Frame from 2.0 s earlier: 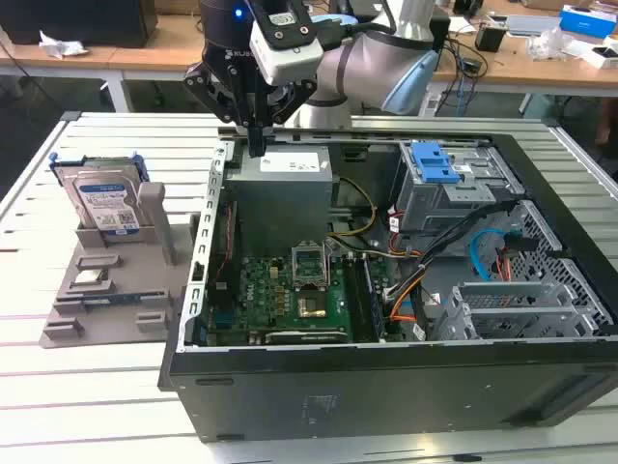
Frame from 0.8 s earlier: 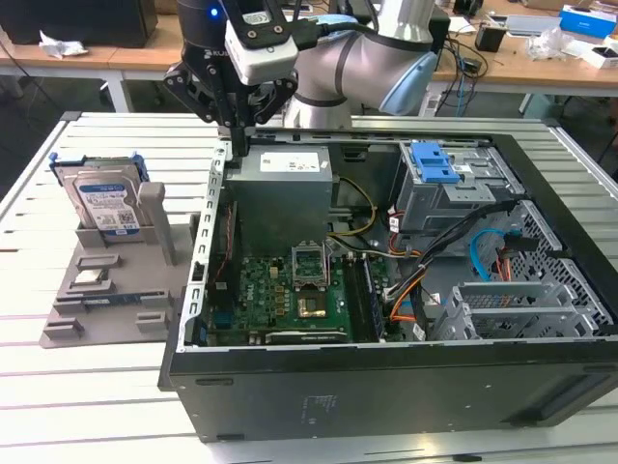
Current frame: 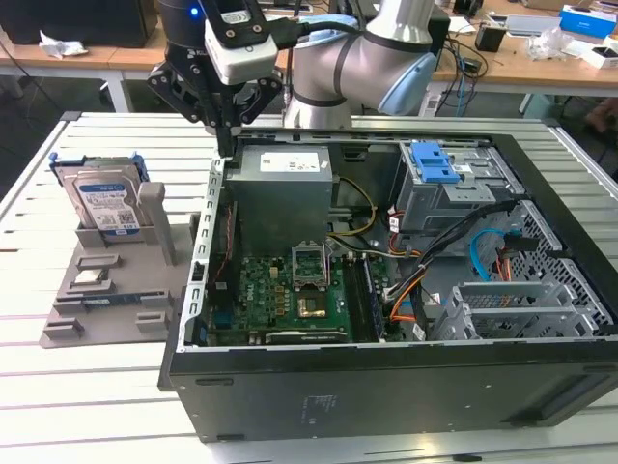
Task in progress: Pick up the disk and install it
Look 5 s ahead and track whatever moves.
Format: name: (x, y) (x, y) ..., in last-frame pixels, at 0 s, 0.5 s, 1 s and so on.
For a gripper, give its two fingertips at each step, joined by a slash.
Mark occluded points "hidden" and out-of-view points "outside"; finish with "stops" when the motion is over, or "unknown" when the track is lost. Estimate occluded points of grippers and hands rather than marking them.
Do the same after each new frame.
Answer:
gripper: (232, 151)/(231, 150) (222, 150)/(222, 150) (208, 150)/(207, 150) (197, 150)/(197, 150) (185, 150)/(184, 150) (170, 150)/(170, 150) (155, 151)/(155, 151) (132, 151)/(132, 151) (120, 151)/(119, 151) (103, 151)/(102, 151) (86, 151)/(85, 151)

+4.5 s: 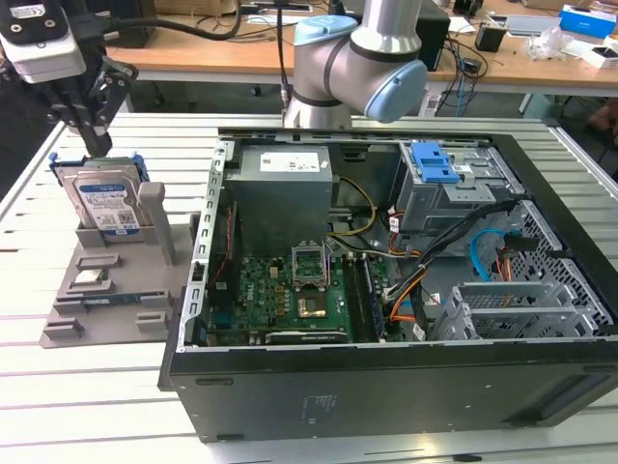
gripper: (103, 151)/(102, 151) (86, 151)/(85, 151) (69, 151)/(69, 151) (53, 151)/(52, 151) (41, 150)/(40, 150) (38, 144)/(38, 144) (43, 137)/(42, 137) stops

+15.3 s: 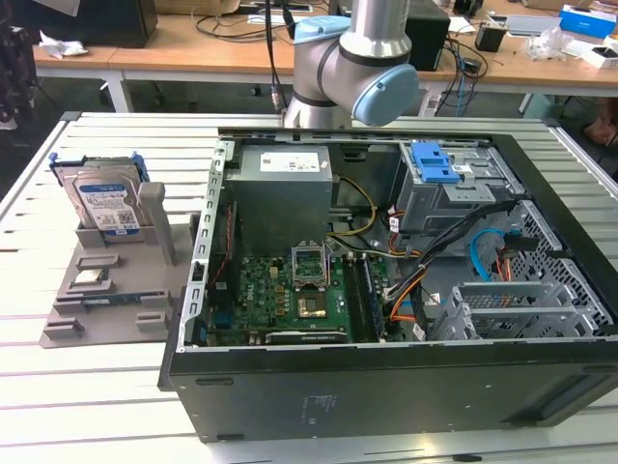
gripper: (32, 136)/(29, 140) (36, 129)/(24, 146) (36, 129)/(25, 146) (46, 124)/(35, 140) (54, 122)/(43, 138) (59, 124)/(49, 140) (66, 131)/(56, 147) (73, 139)/(64, 155) (79, 145)/(72, 161) (83, 150)/(76, 166) (87, 156)/(80, 172)

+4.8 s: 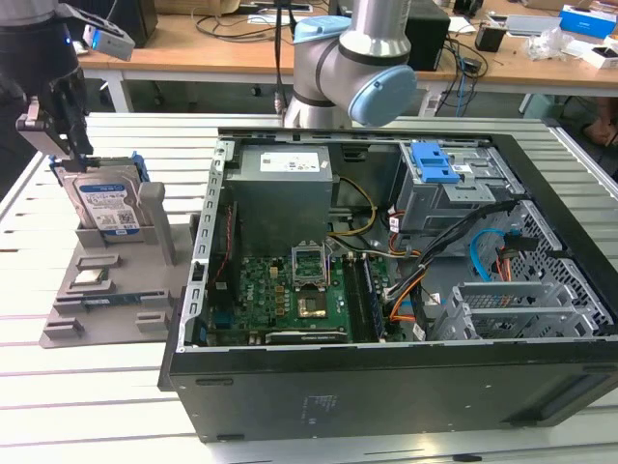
gripper: (85, 153)/(79, 169) (88, 157)/(82, 173) (91, 159)/(85, 175) (93, 162)/(87, 178) (96, 167)/(90, 183) (97, 171)/(91, 187) (99, 174)/(94, 190) stops

